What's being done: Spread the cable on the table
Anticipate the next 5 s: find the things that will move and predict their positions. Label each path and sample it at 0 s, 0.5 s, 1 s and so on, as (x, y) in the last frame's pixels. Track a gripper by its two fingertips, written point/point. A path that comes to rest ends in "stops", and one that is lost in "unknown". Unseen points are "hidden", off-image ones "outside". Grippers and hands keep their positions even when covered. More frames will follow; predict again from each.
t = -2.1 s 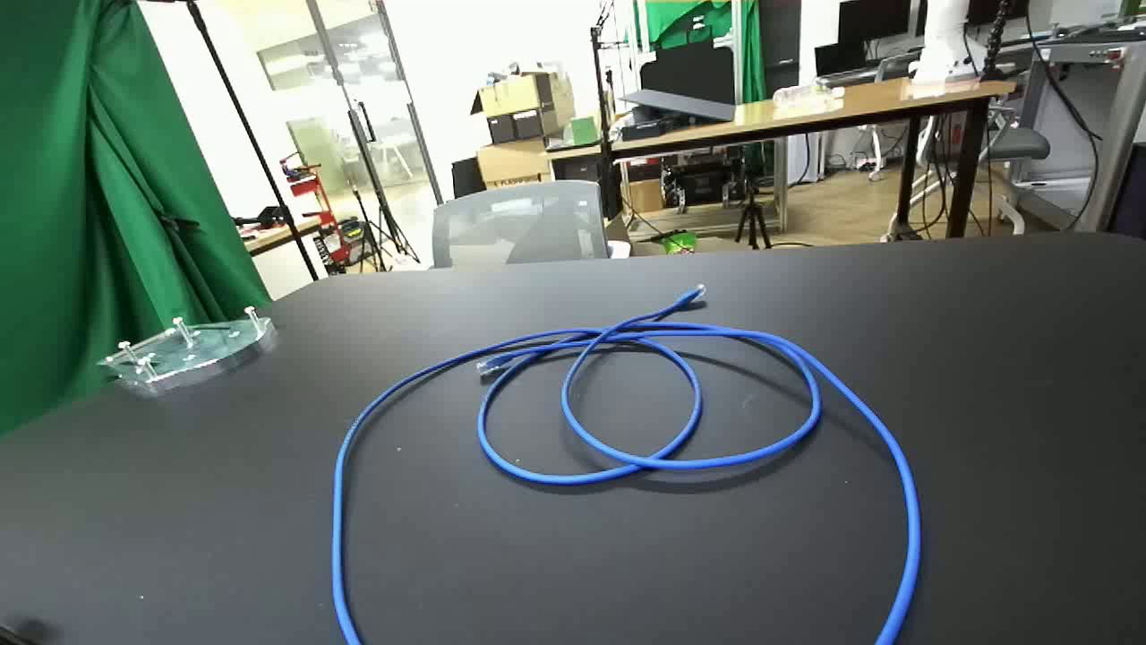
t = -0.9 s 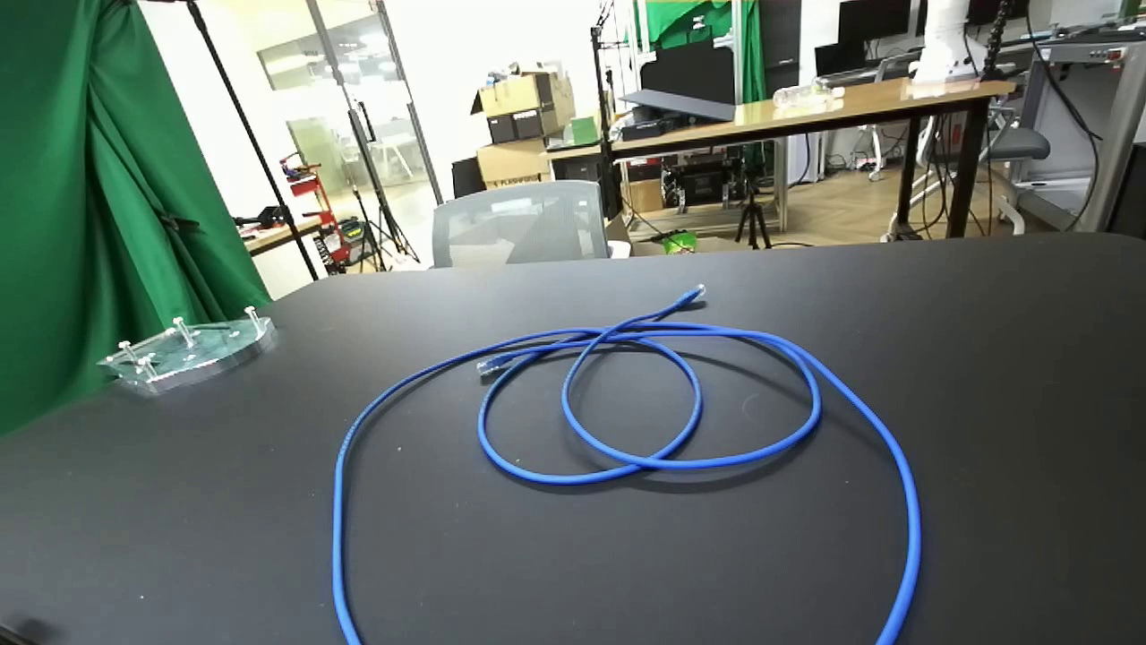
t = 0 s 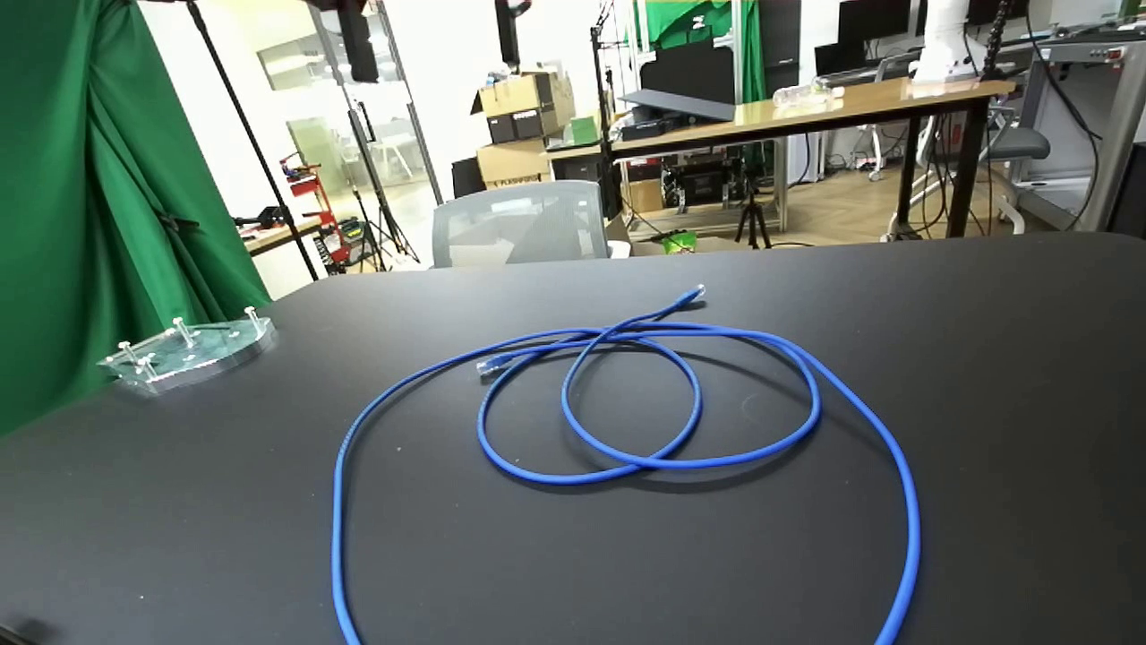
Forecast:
blue ethernet cable: (630, 448) (630, 448) (630, 448) (630, 448) (631, 448) (632, 446) (634, 445) (630, 440) (615, 429) (599, 417) (588, 414)
gripper: (509, 64)/(376, 81) (572, 107)/(466, 135) (610, 275)/(512, 288) (603, 403)/(507, 401) (614, 408)/(525, 404) (624, 399)/(553, 397) (600, 393)/(573, 393) (589, 331)/(583, 332) (538, 210)/(532, 211) (434, 110)/(428, 111) (385, 131)/(378, 131)

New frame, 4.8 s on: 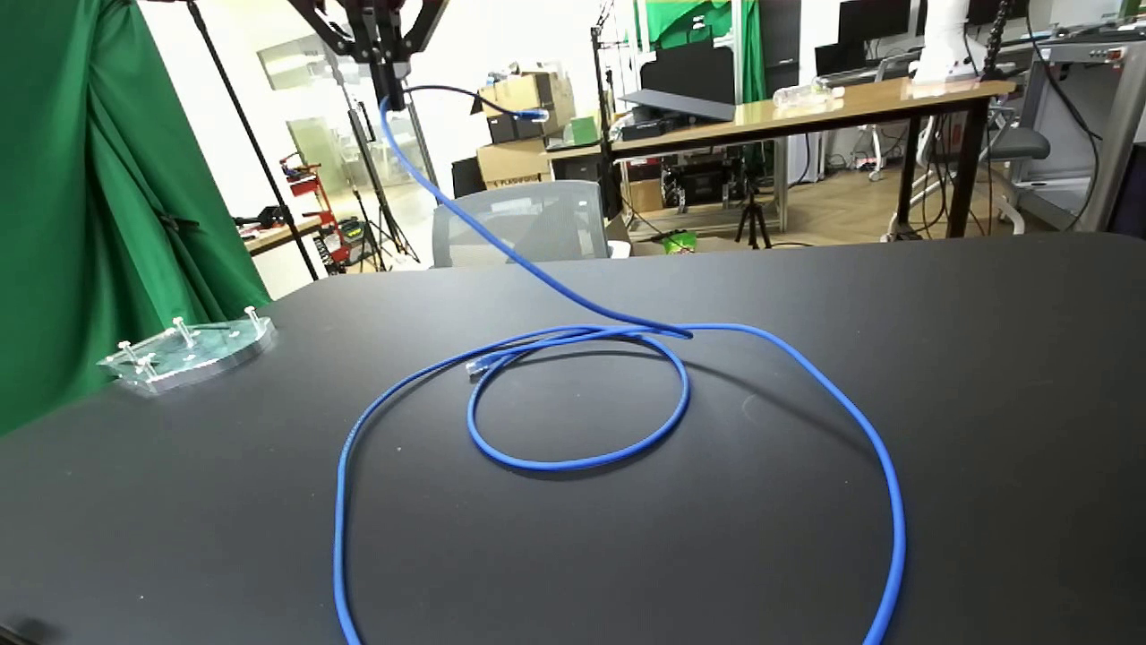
blue ethernet cable: (589, 410) (586, 420) (583, 429) (574, 437) (565, 444) (561, 452) (559, 461) stops
gripper: (398, 111)/(391, 111) (380, 177)/(373, 177) (368, 237)/(362, 237) (331, 261)/(324, 262) (273, 306)/(266, 307) (263, 326)/(226, 328) (316, 297)/(216, 298) (373, 239)/(246, 231) (466, 232)/(356, 222) (573, 246)/(470, 231) (570, 245)/(469, 231)

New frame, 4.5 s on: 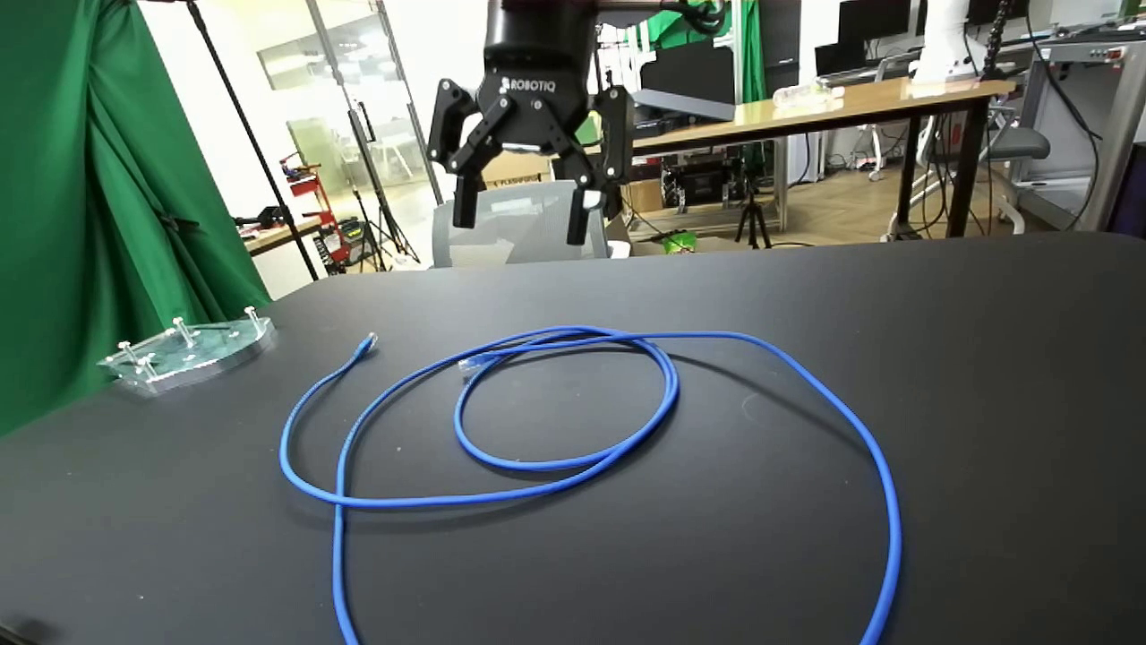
blue ethernet cable: (559, 462) (559, 462) (559, 462) (559, 462) (559, 462) (559, 462) (561, 462) (567, 462) (611, 459) (651, 452) (702, 446)
gripper: (572, 246)/(469, 231) (571, 245)/(472, 230) (651, 230)/(569, 220) (675, 245)/(598, 234) (724, 284)/(661, 261) (755, 333)/(712, 300) (725, 362)/(710, 339) (722, 350)/(719, 344) (737, 305)/(737, 302) (786, 254)/(786, 251) (945, 246)/(947, 242)

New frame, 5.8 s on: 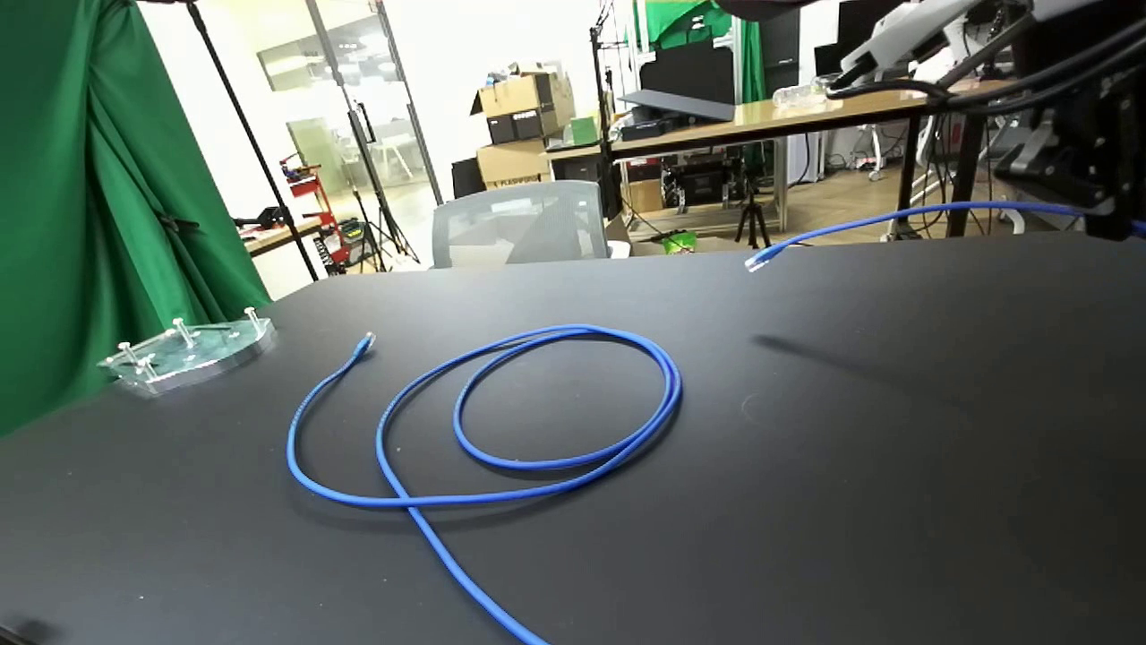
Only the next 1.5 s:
gripper: (1121, 235)/(1129, 230) outside outside (1026, 258)/outside

